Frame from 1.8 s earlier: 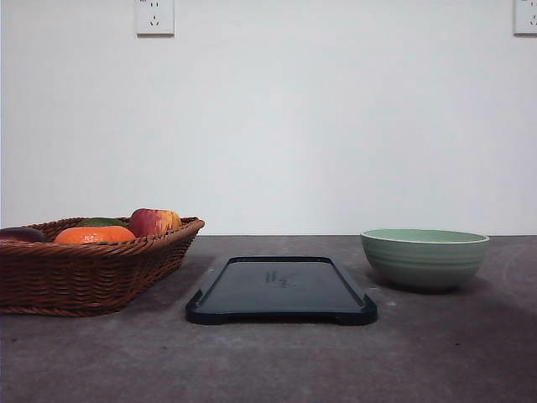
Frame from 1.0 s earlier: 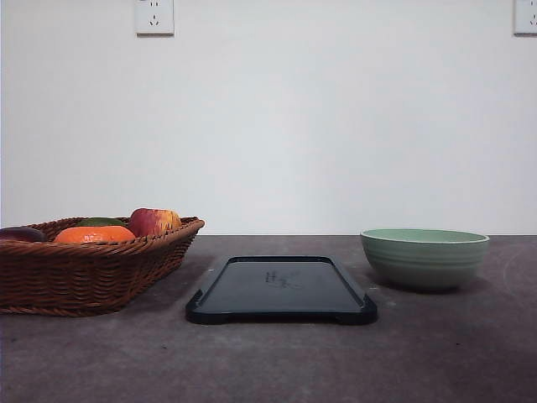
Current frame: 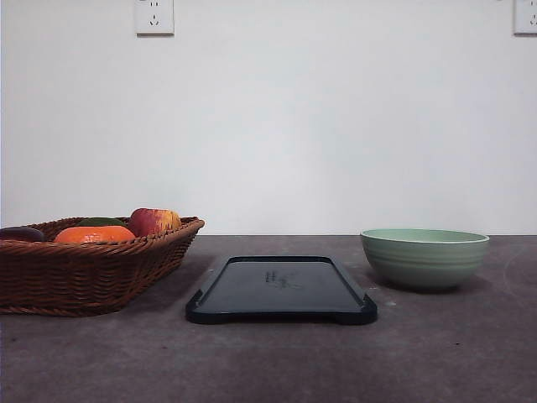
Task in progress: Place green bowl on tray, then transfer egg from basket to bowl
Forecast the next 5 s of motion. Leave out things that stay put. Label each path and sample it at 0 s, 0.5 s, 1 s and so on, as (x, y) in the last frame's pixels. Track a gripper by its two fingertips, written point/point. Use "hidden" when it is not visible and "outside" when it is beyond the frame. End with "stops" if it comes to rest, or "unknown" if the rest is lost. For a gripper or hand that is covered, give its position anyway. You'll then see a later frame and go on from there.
green bowl: (425, 259) (425, 259) (425, 259) (425, 259) (425, 259) (430, 258) (407, 210) (315, 143) (278, 207) (272, 245) (270, 255)
left gripper: outside (4, 12)/(8, 8) (4, 12)/(8, 8) (4, 12)/(8, 8) (4, 12)/(8, 8) (4, 12)/(8, 8) (4, 12)/(8, 8) (4, 12)/(8, 8) (4, 12)/(8, 8) (4, 12)/(8, 8) (3, 16)/(24, 4)
right gripper: outside (455, 24)/(484, 37) (471, 75)/(517, 85) (458, 139)/(507, 148) (461, 201)/(500, 209) (474, 239)/(494, 243) (459, 197)/(466, 196) (366, 135)/(373, 135) (324, 201)/(331, 200) (313, 230)/(335, 236) (289, 161)/(318, 170)

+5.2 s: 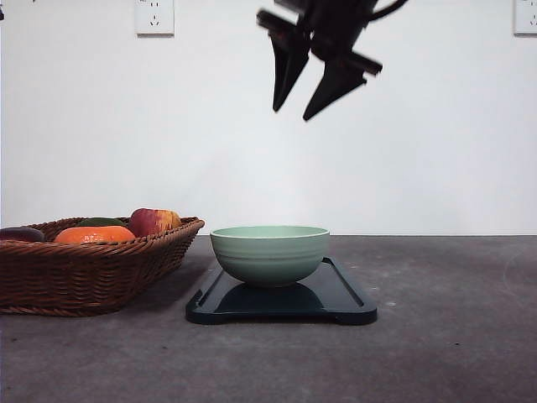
left gripper: (2, 19)/(34, 1) (2, 19)/(34, 1) (2, 19)/(34, 1) (8, 42)/(46, 20) (58, 124)/(97, 117) (70, 211)/(116, 210) (71, 244)/(120, 242) (70, 254)/(114, 253) (80, 232)/(116, 232) (100, 179)/(138, 181) (131, 160)/(172, 163)
right gripper: (275, 111)/(305, 119) (269, 88)/(300, 97) (388, 109)/(422, 116) (464, 84)/(499, 93) (466, 71)/(502, 81) stops

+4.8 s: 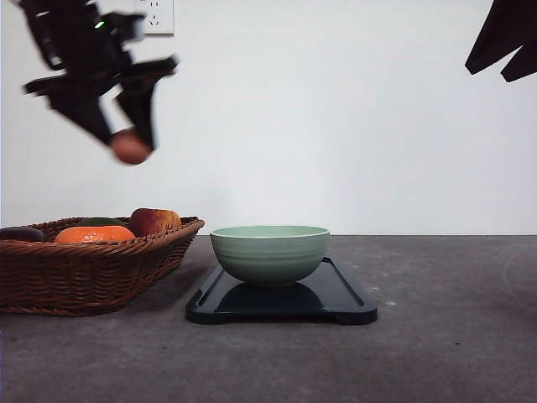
brown egg: (131, 146) (179, 177) (228, 207) (267, 232) hidden hidden hidden hidden hidden hidden hidden
left gripper: (112, 147)/(152, 150) (161, 179)/(201, 181) (211, 212)/(250, 211) (250, 240)/(289, 239) (248, 255)/(287, 253) (253, 241)/(296, 239) (205, 188)/(248, 180) (147, 129)/(191, 116) (27, 141)/(72, 125) outside outside
right gripper: (469, 71)/(504, 80) (469, 71)/(504, 80) (469, 71)/(504, 80) (469, 71)/(504, 80) (469, 71)/(504, 80) (469, 71)/(504, 80) (469, 71)/(504, 80) (469, 71)/(504, 80) (470, 73)/(506, 82) (483, 77)/(496, 82) (484, 75)/(491, 79)

